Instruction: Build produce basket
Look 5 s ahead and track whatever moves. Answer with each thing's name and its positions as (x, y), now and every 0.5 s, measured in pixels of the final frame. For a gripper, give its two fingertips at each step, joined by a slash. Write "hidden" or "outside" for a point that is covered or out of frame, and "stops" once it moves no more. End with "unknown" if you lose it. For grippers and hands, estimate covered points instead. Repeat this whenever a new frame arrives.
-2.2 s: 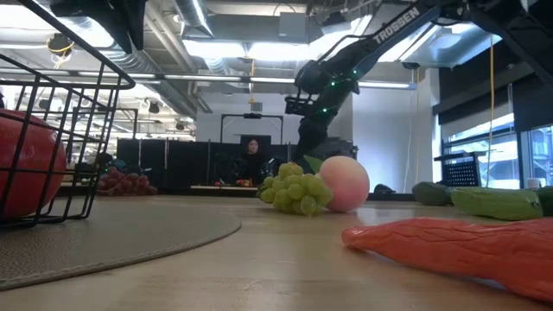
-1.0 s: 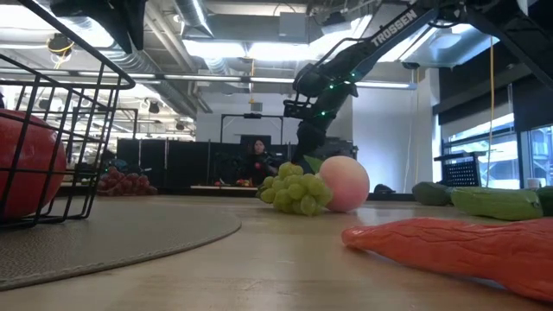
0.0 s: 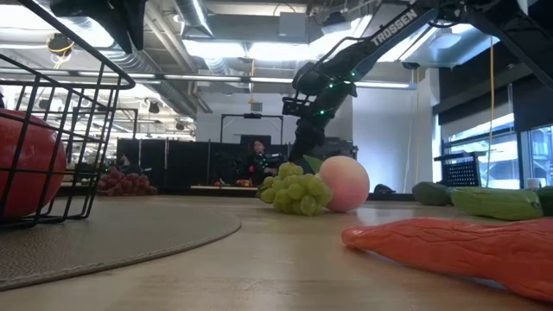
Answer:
yellow pear: hidden hidden (277, 134) (253, 96) (222, 50) hidden (17, 18) (8, 58) (2, 102) hidden (1, 90)
robot's left gripper: (133, 52)/(141, 49) (133, 52)/(141, 49) (133, 52)/(140, 49) (128, 43)/(133, 41) (112, 27)/(115, 22) (107, 24)/(110, 20) stops
robot's right gripper: (289, 160)/(289, 159) (289, 159)/(289, 159) (284, 133)/(284, 133) (252, 69)/(252, 69) outside outside outside outside outside outside (11, 63)/(13, 66)

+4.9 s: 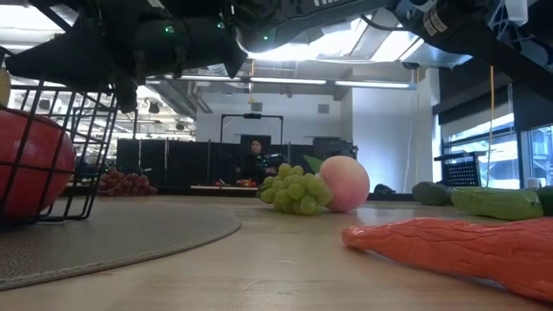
robot's left gripper: (105, 26)/(108, 21) (105, 26)/(108, 21) (105, 26)/(107, 21) (104, 26)/(108, 21) (107, 28)/(110, 23) (113, 33)/(118, 29) (117, 36)/(122, 33) stops
robot's right gripper: (12, 65)/(13, 65) outside/(8, 60) outside/(43, 9) outside outside/(268, 4) (324, 21)/(325, 26) (334, 63)/(335, 69) (322, 126)/(326, 134) (324, 155)/(327, 162) (324, 165)/(327, 171) (326, 171)/(329, 176)

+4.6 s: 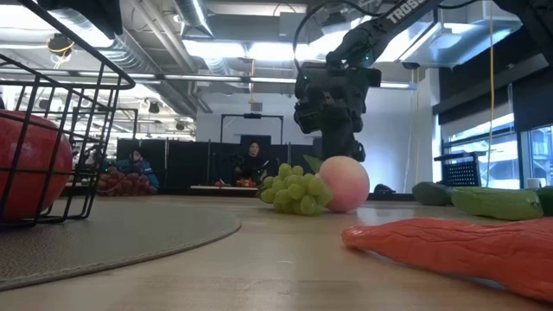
pink peach: (342, 184) (342, 184) (342, 184) (340, 183) (326, 173) (290, 124) (258, 75) hidden hidden (6, 13) (2, 45)
robot's right gripper: (324, 165)/(327, 171) (326, 170)/(329, 176) (326, 171)/(329, 176) (328, 176)/(328, 176) (312, 155)/(312, 155) (280, 101)/(280, 101) (231, 15)/(231, 15) outside outside outside outside

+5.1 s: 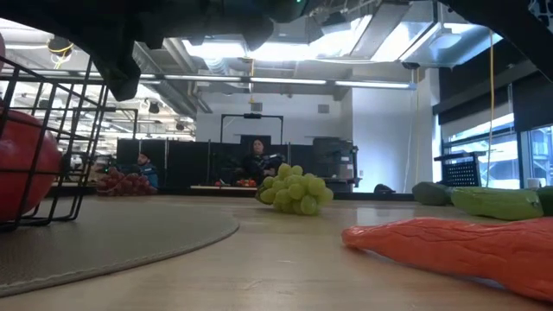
robot's left gripper: (120, 36)/(124, 33) (119, 36)/(124, 33) (119, 36)/(123, 33) (115, 37)/(119, 33) (115, 36)/(119, 32) (130, 40)/(135, 36) (141, 55)/(147, 53) stops
robot's right gripper: outside outside outside outside outside (316, 33)/(318, 35) (326, 3)/(328, 8) (391, 15)/(395, 19) (440, 58)/(446, 60) (451, 78)/(456, 79) (448, 141)/(459, 143)

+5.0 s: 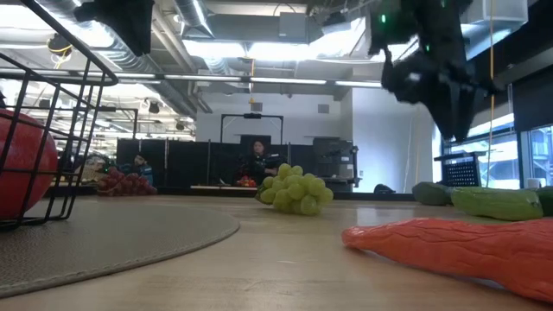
light green gourd: (497, 203) (497, 203) (497, 203) (497, 203) (497, 203) (497, 203) (496, 201) (495, 196) (481, 190) (442, 178) (382, 122)
robot's right gripper: (448, 141)/(459, 143) (448, 174)/(459, 174) (431, 173)/(434, 173) (405, 170)/(414, 173) (427, 176)/(448, 178) (445, 177)/(468, 176) (453, 195)/(477, 192) (452, 215)/(467, 212) (453, 214)/(464, 212) (403, 191)/(413, 191) (346, 132)/(354, 134)

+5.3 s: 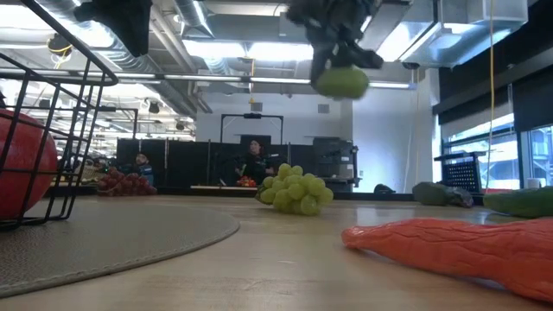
light green gourd: (341, 83) (250, 1) hidden hidden hidden (36, 2) (18, 21) (17, 31) (16, 35) stops
robot's left gripper: (141, 55)/(146, 53) (141, 51)/(145, 49) (131, 27)/(133, 22) (124, 21)/(126, 15) stops
robot's right gripper: (312, 86)/(320, 91) outside outside outside outside outside outside outside outside outside outside

